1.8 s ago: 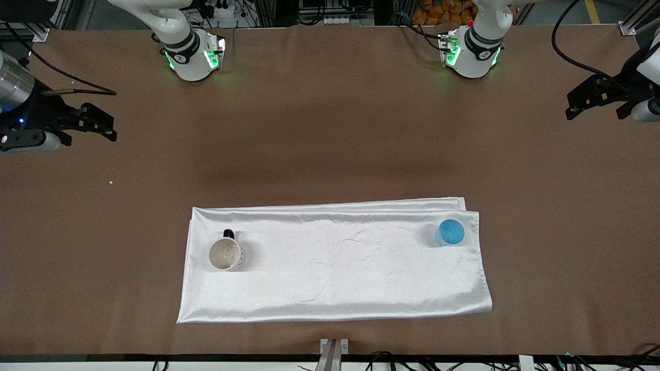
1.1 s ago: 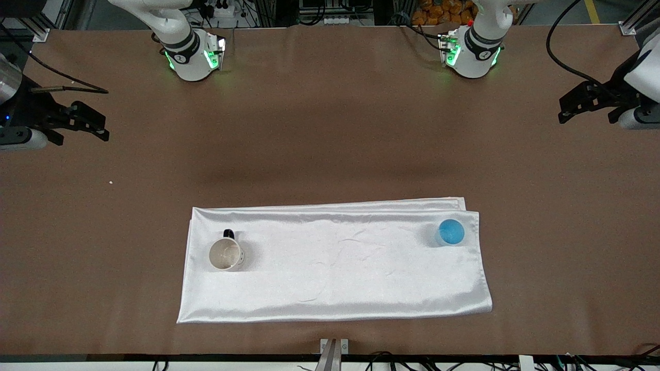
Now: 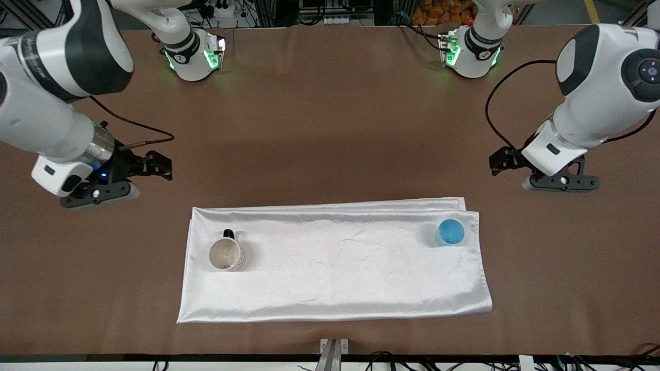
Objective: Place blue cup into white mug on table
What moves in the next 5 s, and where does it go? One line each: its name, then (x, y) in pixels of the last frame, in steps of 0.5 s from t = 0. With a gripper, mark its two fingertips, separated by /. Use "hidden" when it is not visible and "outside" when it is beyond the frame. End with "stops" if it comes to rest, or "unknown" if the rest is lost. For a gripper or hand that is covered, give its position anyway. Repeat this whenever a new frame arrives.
white mug: (227, 253) (227, 253) (227, 253) (227, 253) (227, 253) (228, 254) (229, 258) (230, 260) (241, 252) (264, 227) (297, 185)
blue cup: (450, 233) (450, 233) (450, 233) (450, 233) (450, 233) (450, 233) (453, 235) (457, 239) (463, 239) (468, 236) (468, 231)
robot's left gripper: (494, 173)/(531, 175) (472, 195)/(506, 197) (463, 217)/(494, 217) (455, 232)/(483, 229) (449, 232)/(475, 229) (456, 232)/(462, 231) (463, 236)/(464, 236) (466, 240)/(468, 240) (472, 240)/(473, 240) (480, 237)/(481, 236) (479, 231)/(480, 231)
robot's right gripper: (133, 185)/(170, 177) (173, 212)/(206, 203) (205, 221)/(234, 212) (213, 225)/(240, 216) (214, 239)/(241, 231) (215, 247)/(242, 239) (223, 247)/(235, 243) (228, 247)/(230, 246) (233, 241)/(236, 240) (276, 211)/(279, 211) (299, 169)/(301, 169)

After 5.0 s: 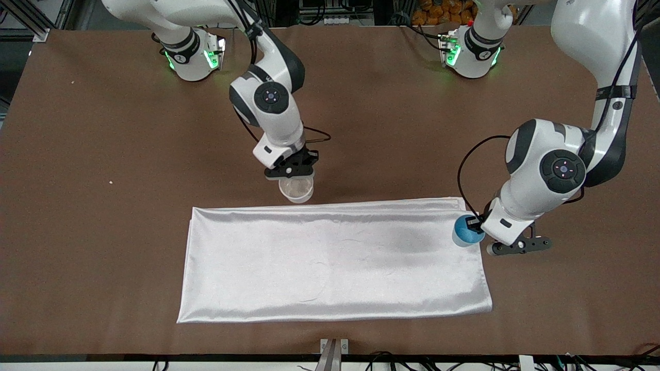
white mug: (297, 185) (312, 172) (317, 168) stops
blue cup: (468, 231) (472, 224) (472, 223) (471, 222) (468, 222) (447, 208) (391, 181) (336, 158) (320, 157) (319, 165) (319, 167)
robot's left gripper: (479, 231)/(480, 231) (483, 224)/(485, 224) (484, 223)/(486, 223) (482, 222)/(484, 222) (480, 222)/(481, 222) (459, 210)/(460, 210) (405, 181)/(406, 181) (350, 156)/(351, 156) (331, 153)/(333, 152) (330, 160)/(331, 160) (320, 164)/(337, 162)
robot's right gripper: (299, 169)/(301, 169) (314, 158)/(316, 157) (317, 154)/(319, 153) (319, 154)/(323, 154) (309, 151)/(332, 151) (290, 148)/(319, 150) (226, 188)/(256, 187) (173, 206)/(203, 204) (151, 209)/(181, 204) (150, 191)/(181, 186) (132, 179)/(166, 174)

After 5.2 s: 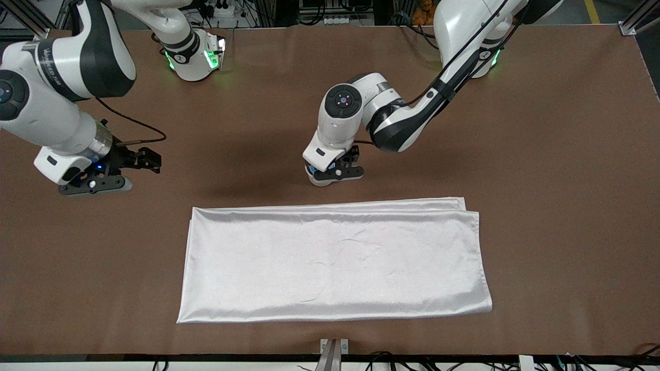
robot's left gripper: (316, 167)/(341, 164) (358, 192)/(392, 187) (431, 207)/(468, 201) (489, 209)/(528, 201) (522, 199)/(562, 189) (533, 189)/(575, 182) (567, 181)/(612, 177) (574, 176)/(620, 174) (571, 166)/(616, 164) (565, 158)/(610, 156) (567, 153)/(612, 151)
robot's right gripper: (121, 174)/(157, 170) (98, 155)/(138, 149) (94, 151)/(135, 146) (79, 152)/(121, 147) (62, 144)/(106, 139) stops

